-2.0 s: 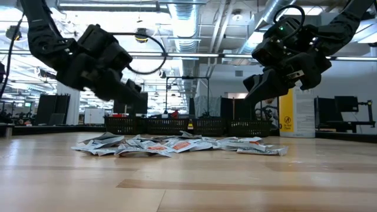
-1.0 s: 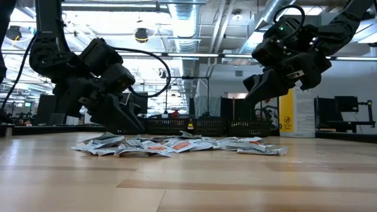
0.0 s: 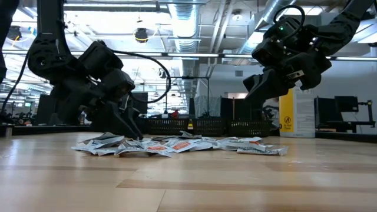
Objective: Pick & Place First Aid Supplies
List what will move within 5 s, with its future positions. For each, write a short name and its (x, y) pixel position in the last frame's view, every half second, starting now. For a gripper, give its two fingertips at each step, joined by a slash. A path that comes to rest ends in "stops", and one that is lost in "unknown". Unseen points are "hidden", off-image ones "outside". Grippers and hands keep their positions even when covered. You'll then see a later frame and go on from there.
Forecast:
small white packet: (143, 141) (146, 141) (157, 108) (161, 58) (155, 52) (143, 78) hidden hidden hidden hidden hidden
robot's left gripper: (139, 138)/(133, 137) (142, 140)/(140, 140) (150, 112)/(150, 112) (157, 45)/(157, 45) (156, 52)/(156, 52) (142, 83)/(142, 83) (137, 108)/(139, 107) (136, 111)/(140, 108) (138, 110)/(141, 107) (151, 103)/(151, 99) (159, 98)/(158, 97)

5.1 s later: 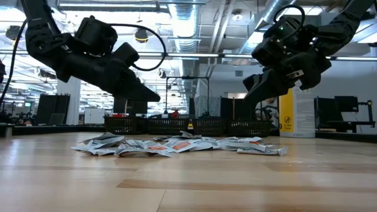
white packet with dark label: (166, 139) (166, 139) (166, 139) (166, 139) (166, 139) (167, 138) (178, 101) (178, 82) (162, 86) (129, 100) (128, 101)
robot's left gripper: (160, 98)/(159, 97) (173, 119)/(174, 119) (180, 129)/(181, 129) (177, 133)/(178, 134) (175, 135)/(176, 136) (177, 132)/(177, 132) (184, 83)/(184, 83) (182, 68)/(182, 67) (169, 68)/(169, 68) (134, 92)/(135, 92) (132, 94)/(133, 94)

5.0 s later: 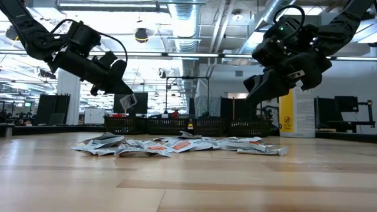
robot's left gripper: (132, 94)/(133, 94) (133, 94)/(133, 94) (132, 94)/(133, 93) (131, 95)/(134, 93) (142, 93)/(143, 91) (150, 119)/(147, 119) (162, 133)/(160, 135) (162, 139)/(160, 141) (161, 138)/(161, 138) (170, 106)/(170, 106) (165, 119)/(165, 119)

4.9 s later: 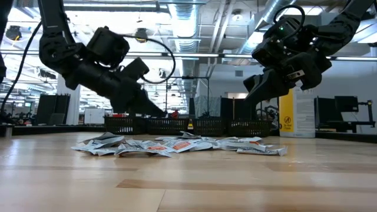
white packet with dark label: (168, 139) (170, 140) (170, 140) (172, 140) (174, 140) (174, 140) (176, 108) (180, 63) (171, 44) (159, 25) (150, 16)
robot's left gripper: (166, 114)/(166, 114) (170, 136)/(169, 137) (171, 135)/(170, 136) (178, 129)/(178, 130) (175, 142)/(175, 143) (174, 141)/(174, 141) (181, 107)/(181, 107) (183, 64)/(183, 64) (176, 44)/(176, 44) (164, 29)/(164, 28) (152, 19)/(152, 18)

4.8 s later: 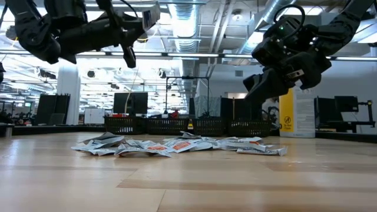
white packet with dark label: (151, 16) (148, 16) (126, 74) hidden hidden hidden hidden hidden hidden hidden hidden
robot's left gripper: (156, 22)/(155, 21) (152, 21)/(152, 20) (129, 73)/(130, 73) (125, 83)/(125, 83) (132, 101)/(135, 101) (147, 89)/(148, 88) (145, 102)/(144, 100) (124, 114)/(123, 112) (124, 113)/(123, 111) (126, 110)/(125, 107) (128, 103)/(127, 101)
robot's right gripper: (244, 101)/(244, 101) (237, 91)/(237, 91) (236, 90)/(236, 90) (234, 92)/(234, 92) (234, 92)/(234, 92) (232, 87)/(232, 87) (194, 86)/(194, 86) (147, 83)/(147, 83) (144, 114)/(144, 114) (192, 122)/(192, 122) (186, 123)/(185, 122)

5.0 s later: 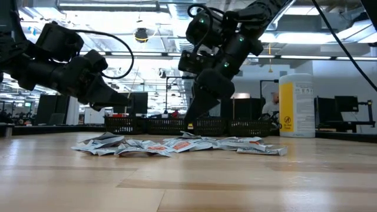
white first aid sachet: (190, 135) (190, 135) (194, 135) (200, 132) (203, 127) (195, 102) (178, 66) (168, 53) (158, 39) stops
robot's left gripper: (128, 103)/(127, 101) (129, 102)/(128, 100) (129, 101)/(128, 99) (129, 101)/(128, 99) (129, 101)/(127, 99) (129, 101)/(128, 99) (134, 91)/(132, 88) (151, 66)/(149, 62) (168, 69)/(167, 63) (178, 53)/(177, 45) (179, 46)/(178, 38)
robot's right gripper: (186, 123)/(185, 122) (186, 131)/(186, 128) (188, 141)/(189, 136) (194, 138)/(194, 136) (194, 135)/(194, 134) (185, 103)/(185, 103) (160, 54)/(160, 54) (151, 38)/(151, 38) (148, 32)/(148, 32) stops

